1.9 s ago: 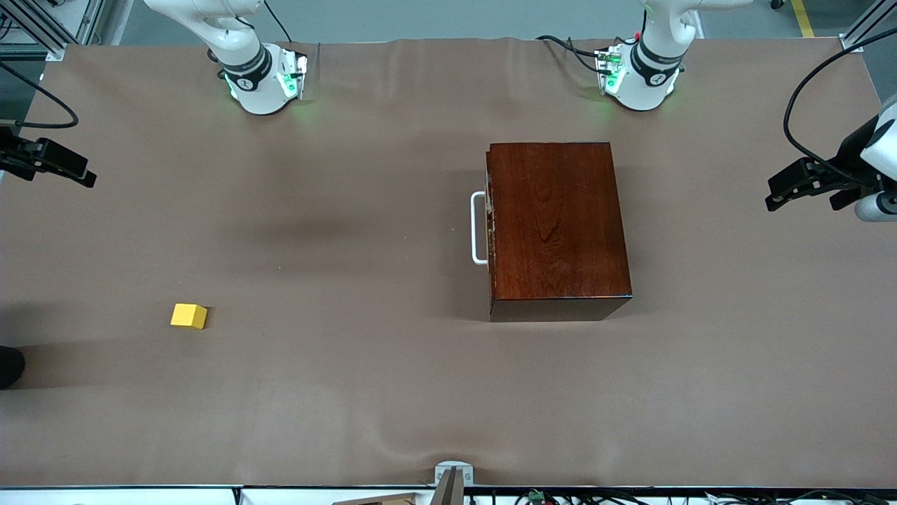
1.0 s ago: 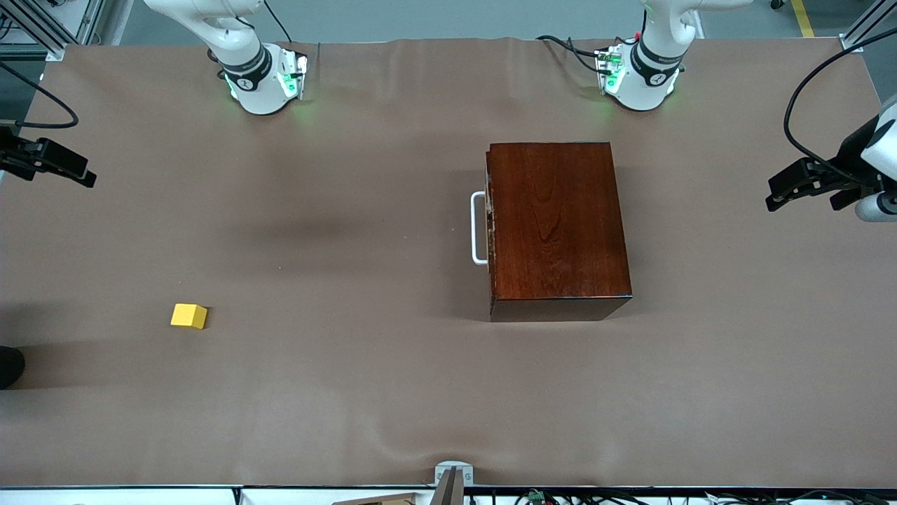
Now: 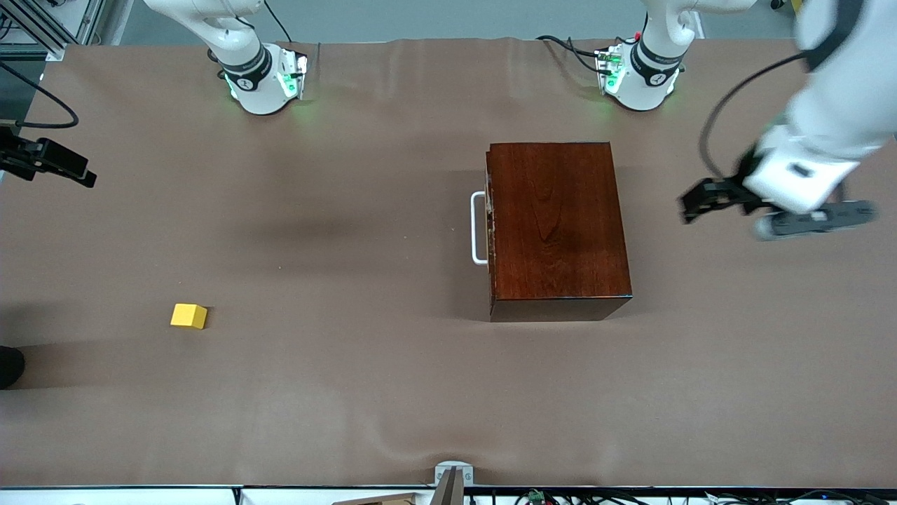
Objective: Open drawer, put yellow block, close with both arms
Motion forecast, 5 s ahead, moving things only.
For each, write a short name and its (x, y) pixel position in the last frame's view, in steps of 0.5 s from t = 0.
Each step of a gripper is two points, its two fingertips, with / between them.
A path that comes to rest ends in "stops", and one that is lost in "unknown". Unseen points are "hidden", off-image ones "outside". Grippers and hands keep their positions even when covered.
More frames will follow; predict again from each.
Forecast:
robot's left gripper: (684, 219)/(738, 211) (538, 223)/(587, 208) (457, 211)/(501, 194) (436, 207)/(479, 192) (439, 212)/(480, 200) (448, 221)/(487, 211) (448, 224)/(486, 215) (441, 227)/(480, 219) (442, 228)/(479, 220) (438, 231)/(476, 224) (429, 237)/(468, 230)
robot's right gripper: (36, 175)/(92, 182) (45, 197)/(99, 203) (37, 206)/(90, 214) (61, 227)/(110, 235) (75, 229)/(122, 238) (108, 249)/(151, 257) (139, 281)/(179, 286) (154, 299)/(192, 299) (162, 308)/(199, 310) (166, 313)/(202, 314) (176, 315)/(198, 316)

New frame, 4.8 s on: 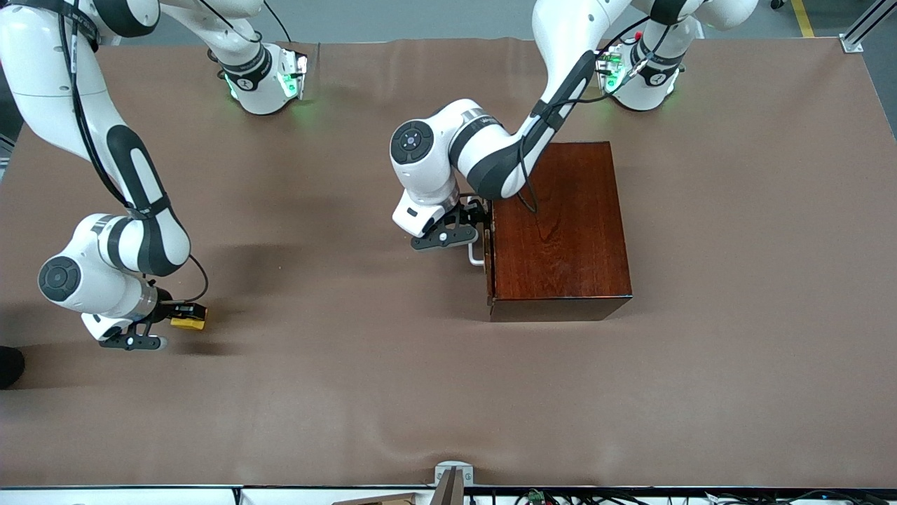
yellow block: (189, 317) (189, 318) (184, 323) (167, 327) (186, 328) (211, 334) (206, 345) (202, 350) (198, 354) (194, 359) (178, 363)
wooden drawer with white handle: (541, 229) (526, 229) (514, 230) (506, 230) stops
robot's left gripper: (434, 235)/(472, 227) (417, 238)/(456, 231) (407, 239)/(446, 232) (398, 241)/(437, 234) (397, 243)/(436, 235) (397, 243)/(436, 235) (397, 243)/(436, 235) (397, 243)/(436, 235) (397, 241)/(436, 234) (391, 237)/(431, 232) (384, 236)/(425, 232)
robot's right gripper: (173, 315)/(200, 316) (176, 316)/(197, 317) (170, 322)/(192, 321) (153, 327)/(177, 324) (174, 330)/(199, 324) (198, 337)/(221, 325) (192, 350)/(214, 331) (192, 356)/(212, 335) (188, 365)/(207, 342) (183, 369)/(201, 345) (158, 374)/(175, 351)

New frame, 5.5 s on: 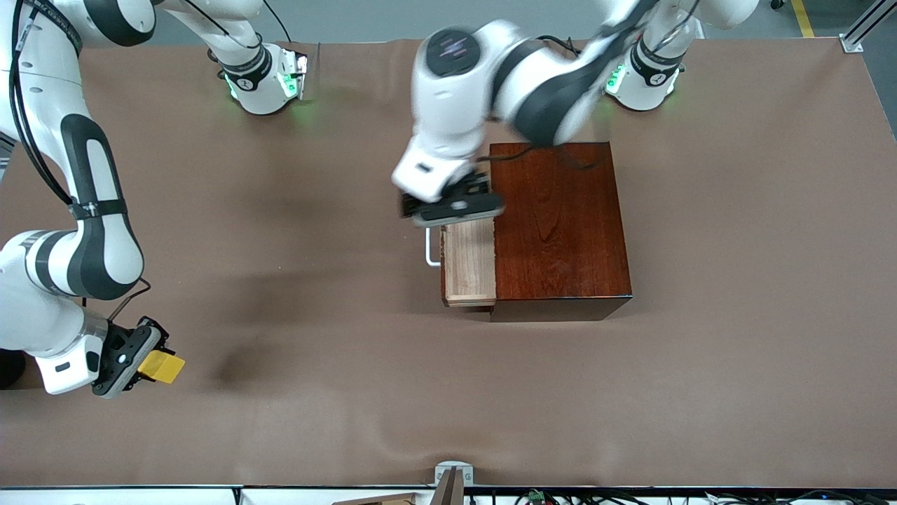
yellow block: (163, 366) (179, 371) (235, 368) (327, 330) (414, 275) (454, 243) (465, 234) stops
robot's left gripper: (417, 225)/(464, 217) (604, 201)/(662, 199) (749, 205)/(808, 205) (779, 214)/(838, 212) (758, 210)/(817, 211) stops
robot's right gripper: (152, 377)/(168, 354) (160, 383)/(176, 358) (222, 391)/(237, 365) (319, 343)/(323, 315) (417, 281)/(414, 255) (460, 238)/(454, 214) (463, 241)/(458, 218) (470, 244)/(464, 222) (470, 249)/(464, 225) (473, 254)/(464, 217) (465, 260)/(457, 221)

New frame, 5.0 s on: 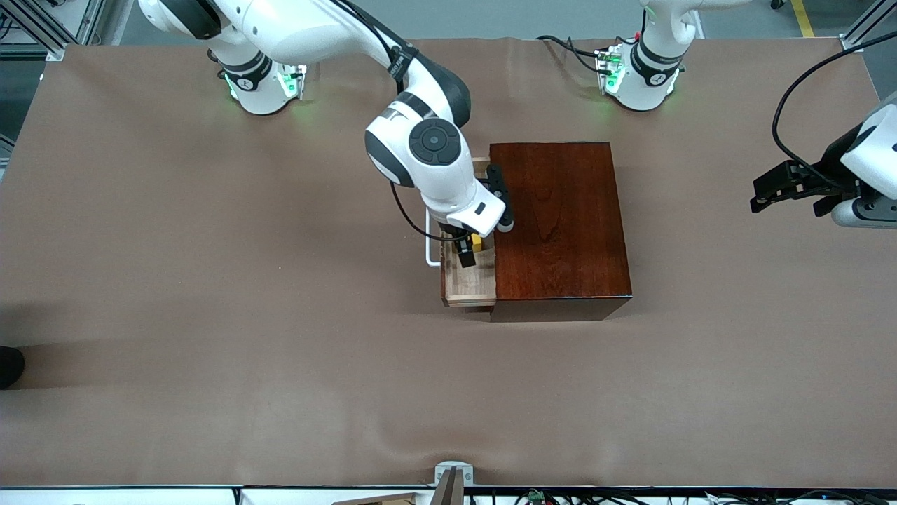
robot's left gripper: (755, 208)/(814, 211) (756, 208)/(815, 211) (729, 204)/(789, 211) (606, 199)/(659, 220) (475, 196)/(507, 235) (411, 168)/(424, 206) (417, 191)/(424, 228) (422, 205)/(428, 241) (430, 215)/(434, 251) (433, 216)/(438, 252) (447, 214)/(449, 250)
robot's right gripper: (467, 259)/(459, 221) (416, 282)/(417, 239) (299, 313)/(325, 270) (164, 314)/(208, 283) (82, 272)/(136, 251) (45, 229)/(106, 222) (43, 196)/(99, 196) (36, 193)/(92, 194) stops

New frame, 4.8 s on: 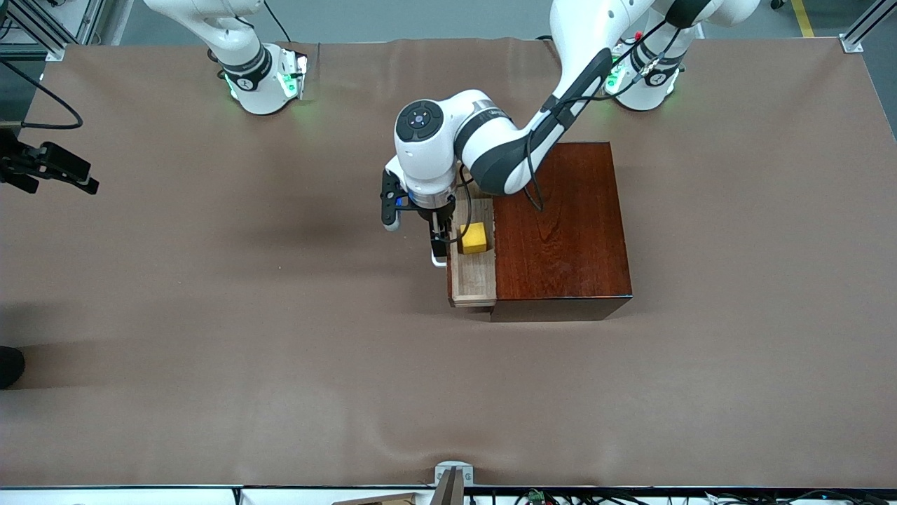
yellow block: (474, 237) (486, 235) (495, 234) hidden hidden hidden hidden hidden hidden hidden hidden
wooden drawer with white handle: (505, 230) (519, 230) (530, 229) (544, 229) stops
robot's left gripper: (440, 216)/(442, 252) (452, 212)/(452, 248) (466, 209)/(466, 247) (483, 207)/(483, 245) (486, 206)/(486, 243) (457, 207)/(462, 245) (556, 221)/(591, 260) (714, 226)/(776, 258) (743, 216)/(808, 222) (760, 203)/(821, 197) (760, 197)/(819, 197)

